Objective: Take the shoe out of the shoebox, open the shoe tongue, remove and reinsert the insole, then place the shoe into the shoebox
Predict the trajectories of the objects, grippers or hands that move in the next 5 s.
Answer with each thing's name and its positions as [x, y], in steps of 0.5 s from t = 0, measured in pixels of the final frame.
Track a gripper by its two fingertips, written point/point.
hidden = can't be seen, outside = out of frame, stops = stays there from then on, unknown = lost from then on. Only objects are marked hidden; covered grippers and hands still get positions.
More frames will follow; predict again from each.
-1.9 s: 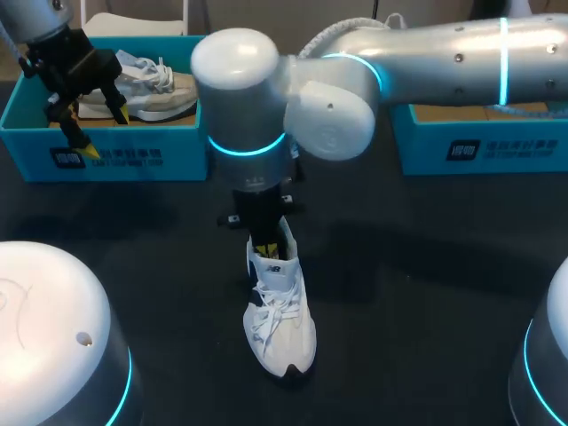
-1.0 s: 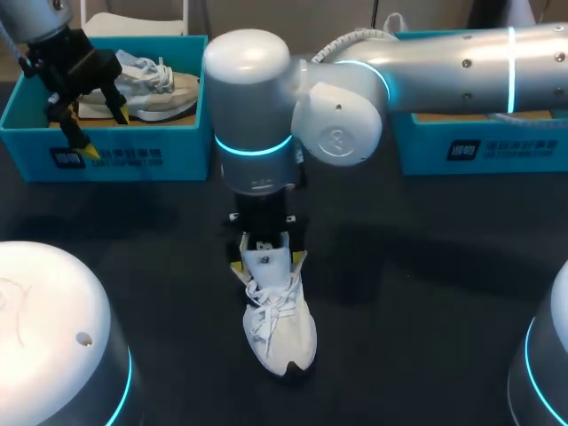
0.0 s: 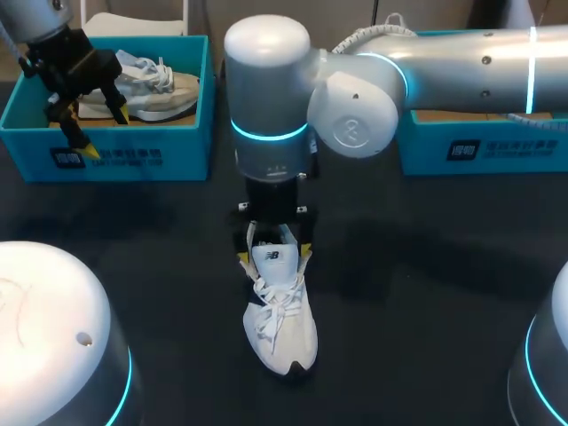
robot's right gripper: [250, 261]/[297, 254] [246, 272]/[296, 266] [244, 288]/[296, 284] [260, 293]/[291, 291] [264, 277]/[281, 275] [268, 267]/[280, 265] [268, 262]/[281, 258] [268, 236]/[287, 221] [264, 243]/[281, 206] [264, 233]/[257, 195] [264, 229]/[256, 193]

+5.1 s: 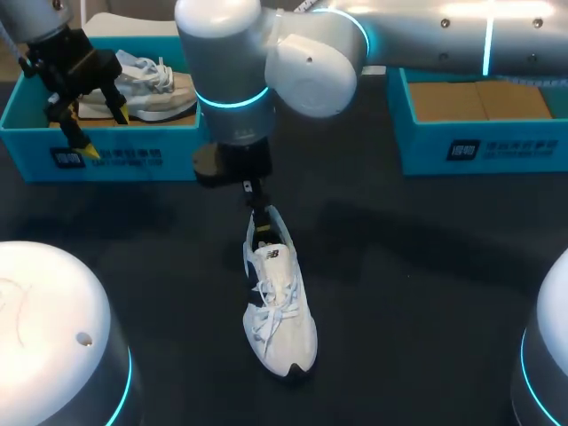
white sneaker with navy panel: [279, 300] [279, 300] [279, 300] [277, 299] [273, 293] [285, 268] [308, 234] [331, 200] [381, 165] [432, 108] [469, 67]
robot's right gripper: [264, 228]/[256, 192] [269, 233]/[260, 199] [268, 242]/[260, 209] [265, 239]/[262, 221] [265, 235]/[265, 228] [280, 209]/[279, 203] [287, 192]/[285, 186] [330, 139]/[330, 132] [381, 93]/[379, 86] [424, 55]/[422, 47] [455, 17]/[453, 10]

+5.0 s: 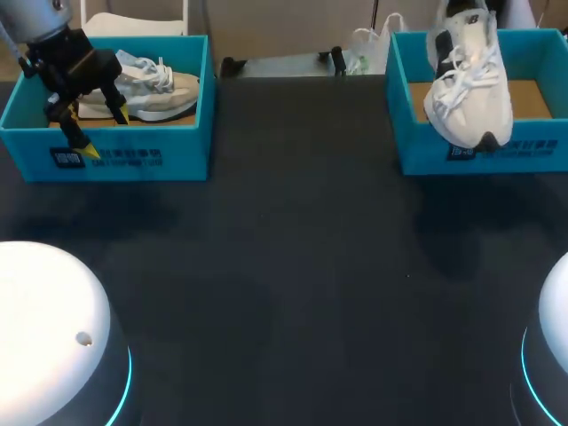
white sneaker with navy panel: [469, 67] [488, 46] [507, 13] [513, 16] [520, 18] [510, 18] [504, 13] [500, 18] [498, 33] [497, 43] [496, 53]
robot's right gripper: [455, 17]/[453, 10] outside outside outside outside outside outside outside outside [565, 27]/outside [565, 35]/outside

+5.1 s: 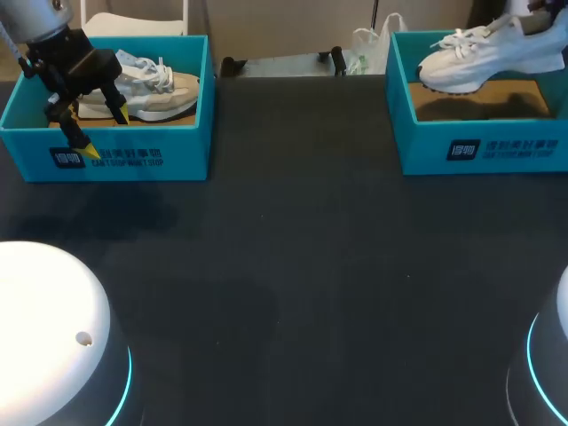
white sneaker with navy panel: [495, 55] [495, 69] [493, 83] [493, 91] [492, 103] [490, 114] [489, 120] stops
robot's right gripper: [566, 37]/outside [566, 56]/outside [561, 74]/outside [560, 85]/outside [556, 102]/[564, 100] [554, 118]/[562, 116] [550, 129]/[558, 127] [548, 137]/[556, 136] [536, 135]/outside [535, 105]/outside [534, 87]/outside

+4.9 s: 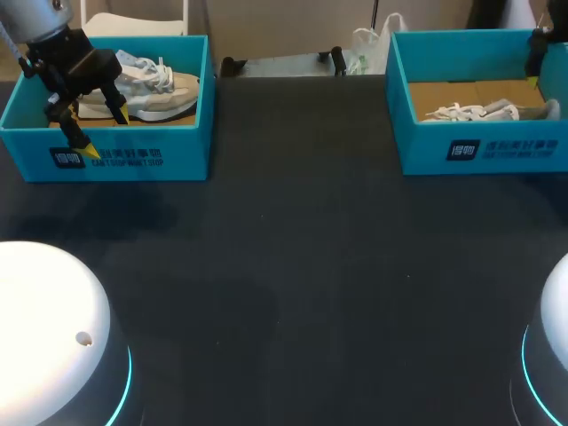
robot's left gripper: [123, 127]/[97, 157] [123, 127]/[97, 157] [104, 106]/[70, 135] [58, 73]/[17, 95] [52, 64]/[12, 85] [51, 57]/[11, 78] [43, 51]/[1, 68] [42, 49]/[1, 66] [57, 55]/[16, 65] [65, 52]/[26, 61] [84, 62]/[47, 66]

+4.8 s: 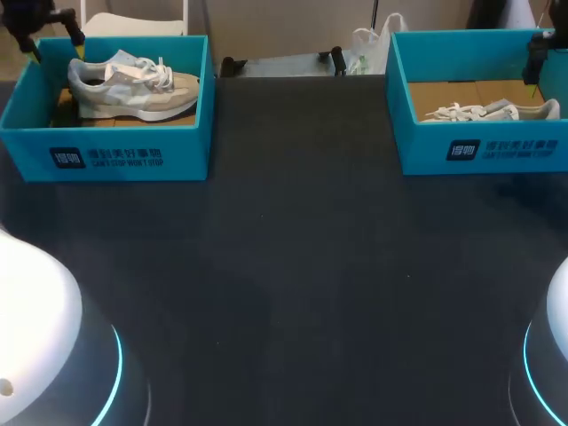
white and beige sneaker: [132, 90] [132, 90] [132, 90] [129, 82] [124, 72] [120, 62] [114, 38] [109, 15] [125, 28] [155, 73] [184, 111]
robot's left gripper: [80, 56]/[42, 61] [87, 67]/[50, 71] [95, 85]/[59, 88] [92, 93]/[68, 95] [81, 92]/[74, 93] [67, 75]/[60, 76] [55, 41]/[48, 42] [41, 17]/[33, 18] [55, 40]/[46, 41] [82, 96]/[72, 97] [110, 134]/[100, 135]

